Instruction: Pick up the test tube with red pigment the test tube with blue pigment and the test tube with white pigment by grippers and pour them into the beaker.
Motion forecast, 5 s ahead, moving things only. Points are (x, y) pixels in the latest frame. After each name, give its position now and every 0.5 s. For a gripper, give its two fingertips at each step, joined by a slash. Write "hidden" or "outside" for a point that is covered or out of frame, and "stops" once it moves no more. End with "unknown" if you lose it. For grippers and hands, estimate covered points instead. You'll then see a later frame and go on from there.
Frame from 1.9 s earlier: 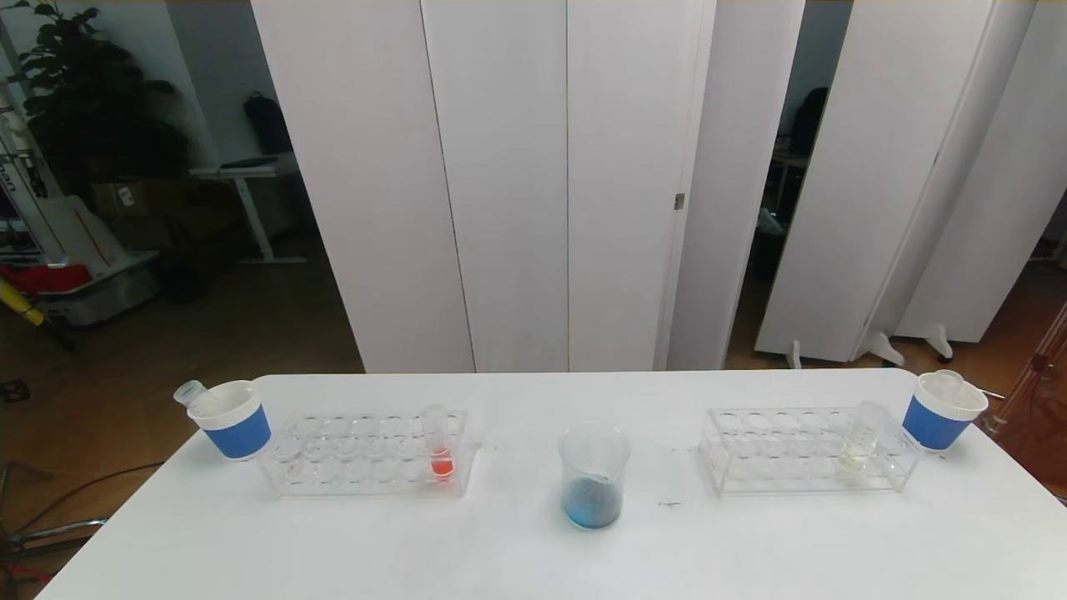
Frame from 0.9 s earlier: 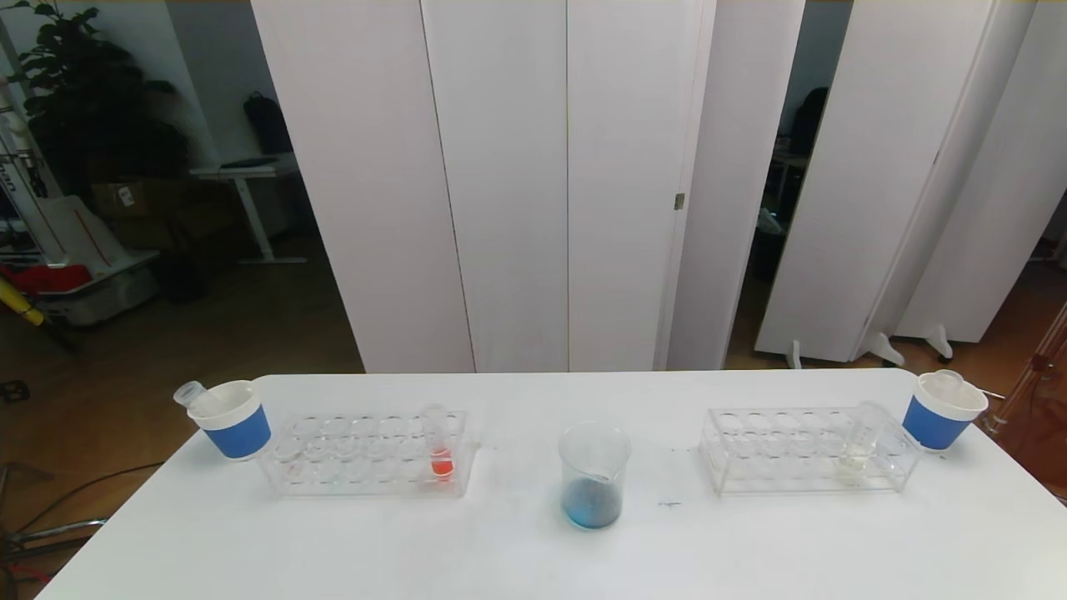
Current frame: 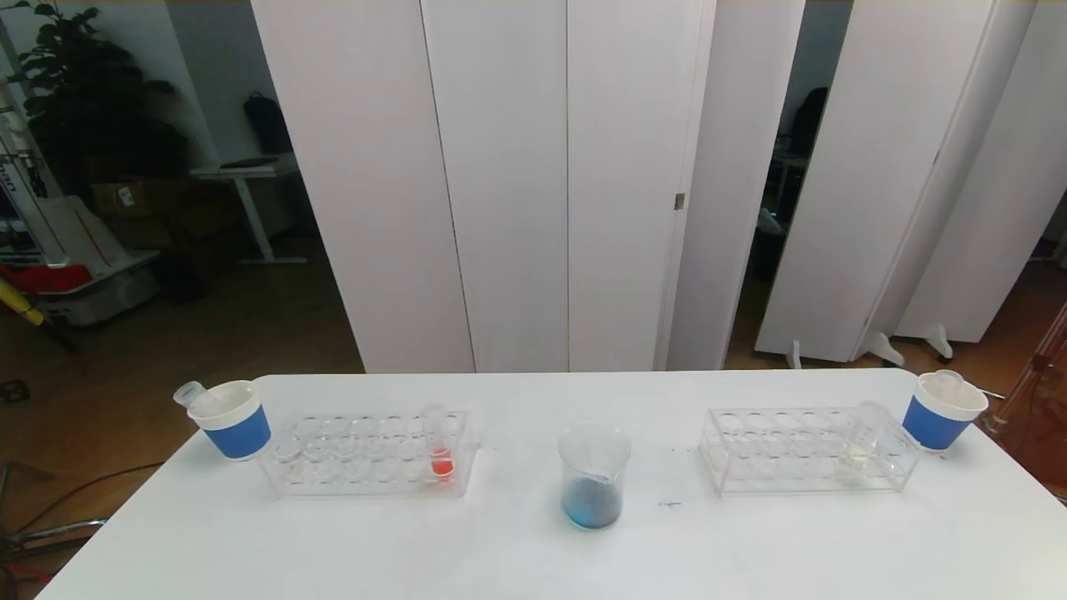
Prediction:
robot's left gripper: outside outside outside outside outside outside outside outside/(42, 187) (145, 301)/(259, 301) (254, 392)/(350, 402) (313, 412)/(403, 422)

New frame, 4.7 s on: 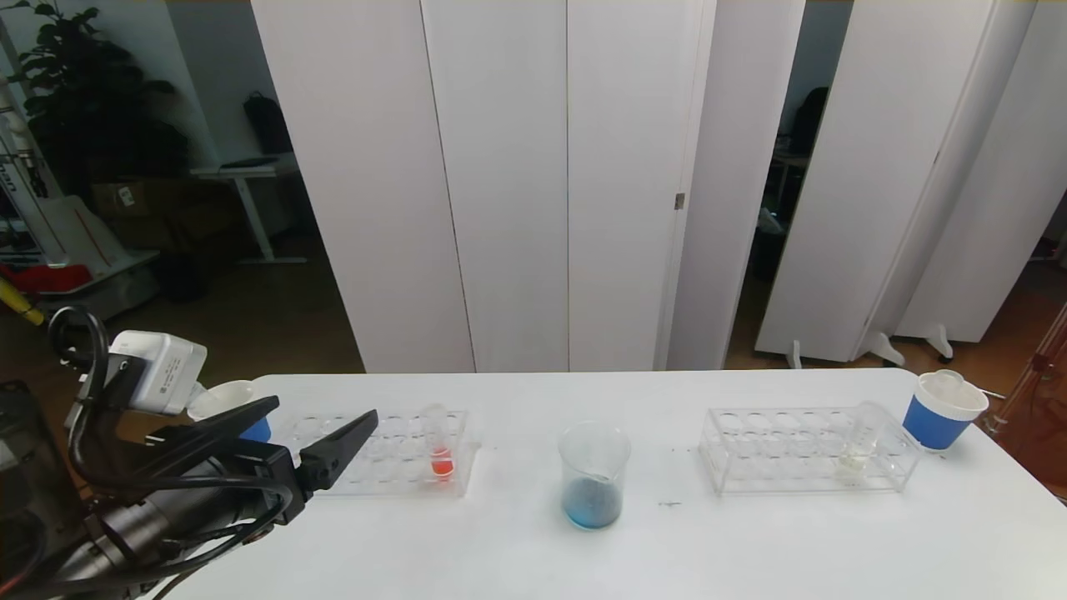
robot's left gripper: (280, 401)/(374, 412) (332, 426)/(421, 433) (372, 441)/(457, 446) (393, 422)/(475, 420) (399, 436)/(478, 432) (399, 427)/(475, 420) (396, 423)/(470, 414) (391, 422)/(465, 411) (418, 421)/(444, 417) (419, 419)/(442, 416) (416, 410)/(440, 407)

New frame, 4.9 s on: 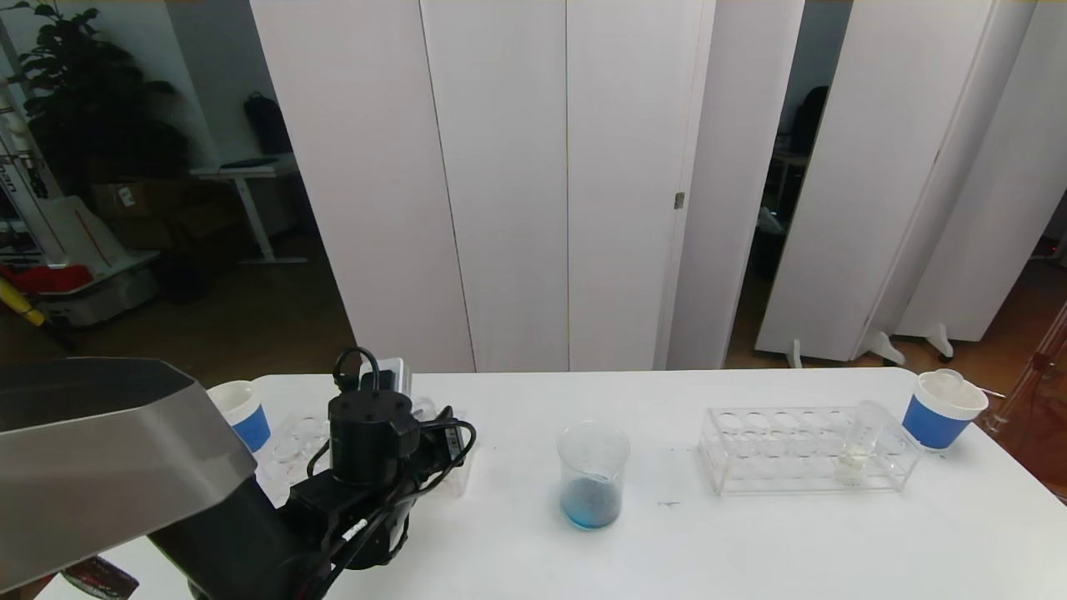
test tube with red pigment: (432, 438) (429, 415) (426, 392) (437, 368) (475, 340) (513, 322) (556, 344) (570, 356) (569, 363) (568, 368) (561, 360)
robot's left gripper: (417, 413)/(440, 410) (413, 400)/(438, 398) (408, 367)/(435, 369) (440, 342)/(467, 350) (480, 310)/(505, 321) (520, 291)/(544, 306) (572, 320)/(592, 342) (592, 341)/(606, 367) (596, 345)/(606, 372) (587, 344)/(594, 370) (580, 334)/(586, 358)

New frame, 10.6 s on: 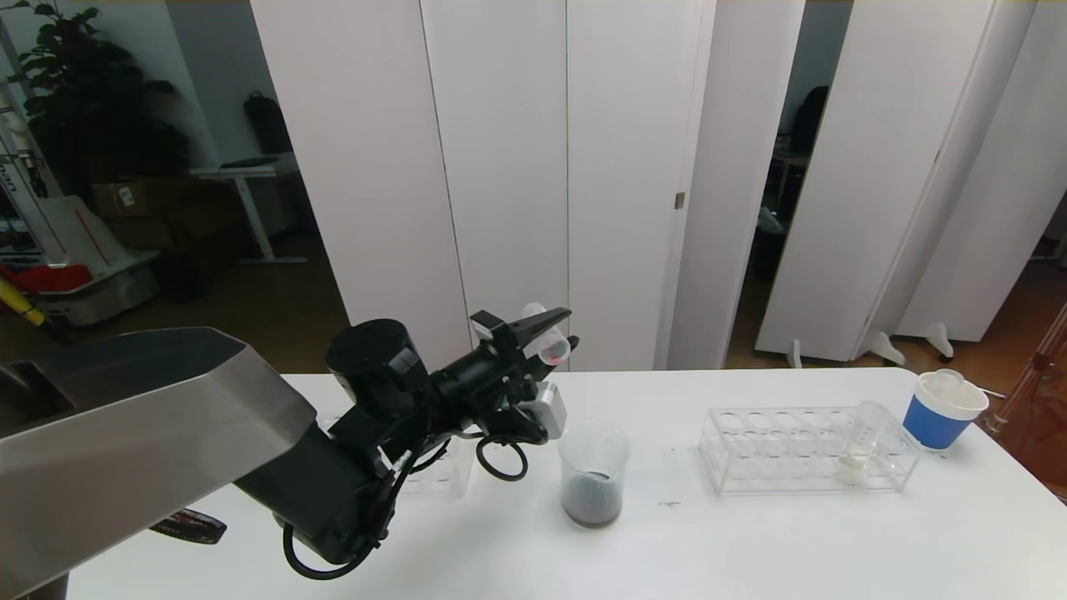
test tube with red pigment: (545, 335) (517, 335) (448, 304) hidden hidden (252, 313) (200, 318) (201, 336) (212, 366) (225, 387) (234, 399)
robot's left gripper: (565, 312)/(572, 335) (503, 295)/(516, 317) (442, 278)/(465, 296) (369, 279)/(399, 285) (316, 302)/(348, 302) (250, 300)/(282, 295) (183, 299)/(216, 293) (185, 309)/(215, 303) (194, 340)/(222, 333) (211, 368)/(237, 361) (208, 378)/(243, 369)

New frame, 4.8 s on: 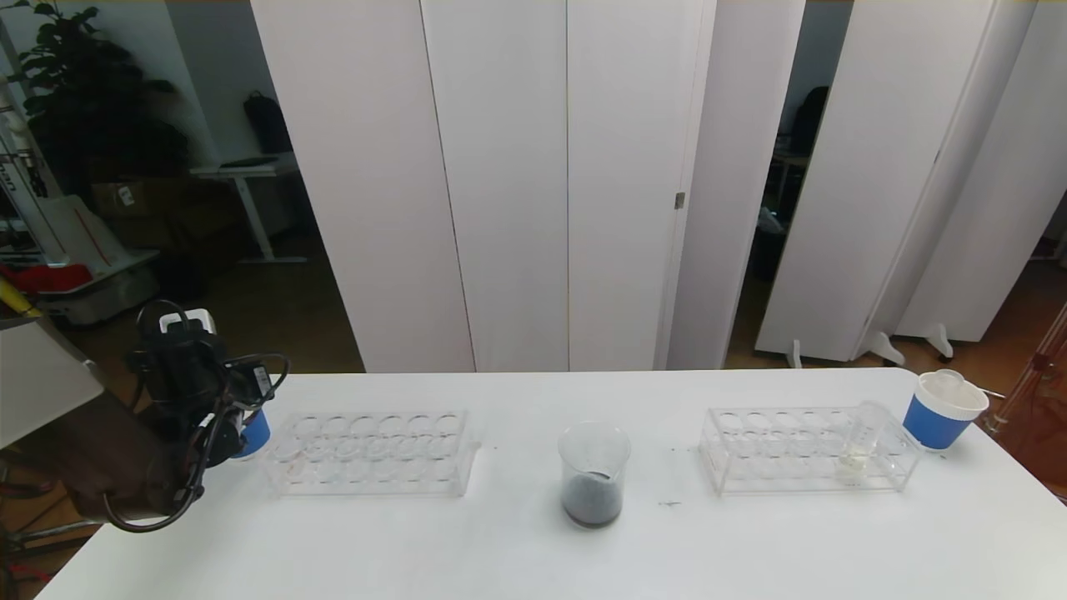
test tube with red pigment: (232, 398) (238, 398) (253, 392) (283, 387) (322, 370) hidden hidden hidden hidden hidden hidden
robot's left gripper: (214, 375)/(240, 369) (180, 382)/(264, 361) (179, 378)/(263, 360) (189, 365)/(274, 352) (190, 356)/(277, 344) (165, 341)/(262, 332) (16, 314)/(158, 307) outside outside outside outside

